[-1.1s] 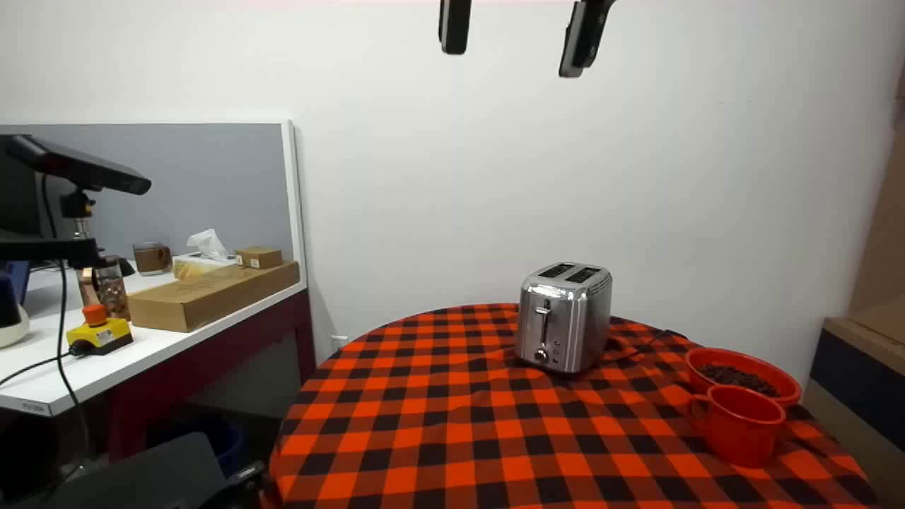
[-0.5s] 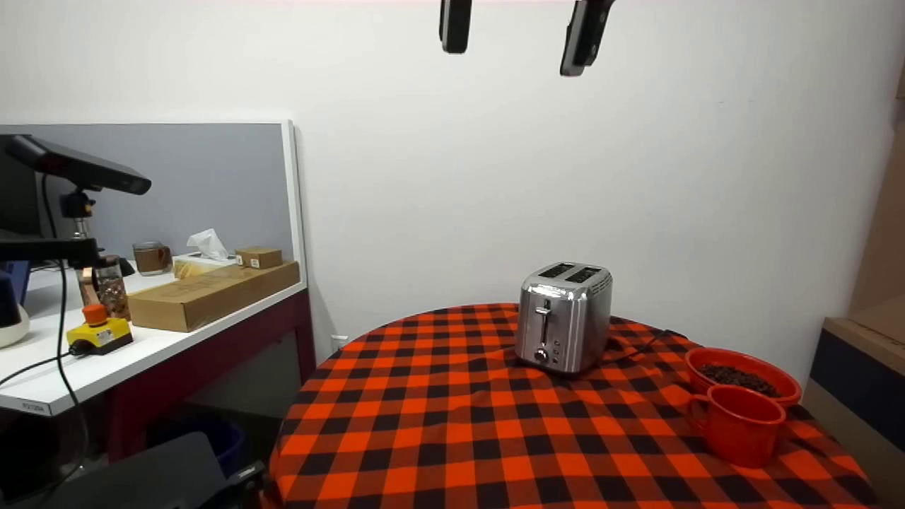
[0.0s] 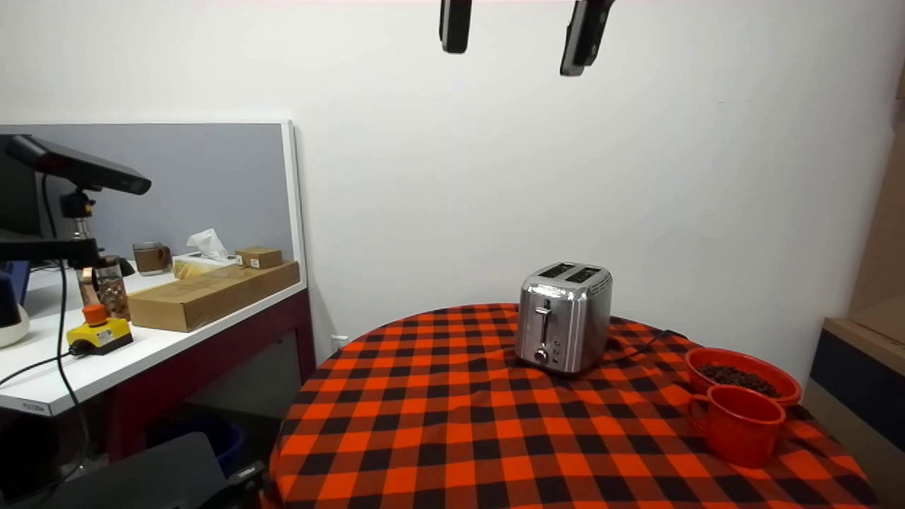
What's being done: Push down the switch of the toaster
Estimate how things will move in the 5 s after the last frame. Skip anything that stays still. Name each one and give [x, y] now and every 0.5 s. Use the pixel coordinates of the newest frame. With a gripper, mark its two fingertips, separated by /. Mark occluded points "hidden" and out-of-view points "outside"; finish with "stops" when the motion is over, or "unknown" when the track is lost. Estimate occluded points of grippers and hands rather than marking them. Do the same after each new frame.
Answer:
gripper: [566, 74]/[460, 56] [571, 70]/[462, 54] [602, 88]/[499, 83] [586, 117]/[508, 117] [592, 122]/[524, 124] [584, 146]/[527, 147] [557, 183]/[535, 182] [554, 215]/[554, 215] [546, 247]/[545, 247] [542, 269]/[542, 269] [538, 296]/[538, 296]

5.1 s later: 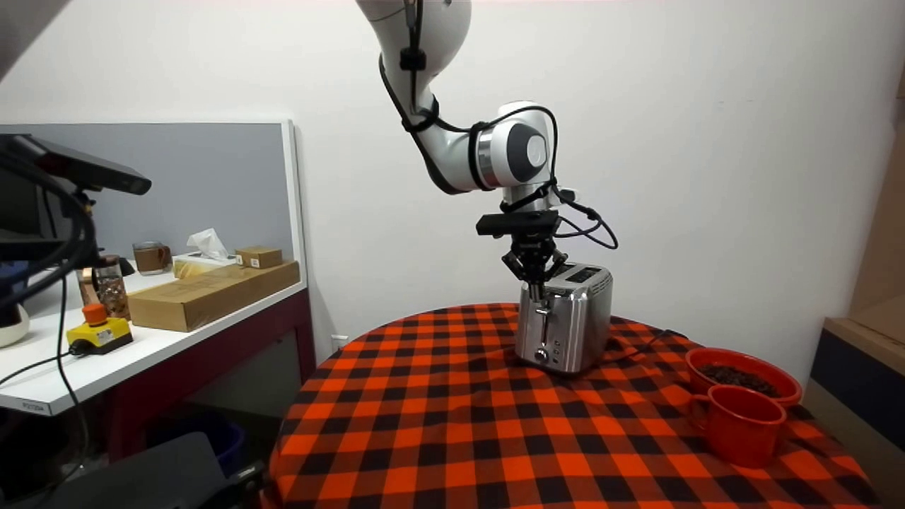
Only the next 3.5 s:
black toaster lever: [542, 310] [542, 322] [540, 334] stops
gripper: [538, 302]/[538, 301] [544, 316]/[543, 316] [539, 330]/[539, 330] [538, 338]/[537, 338] [537, 340]/[536, 340] [538, 345]/[524, 343] [595, 290]/[553, 286] [583, 222]/[529, 217]

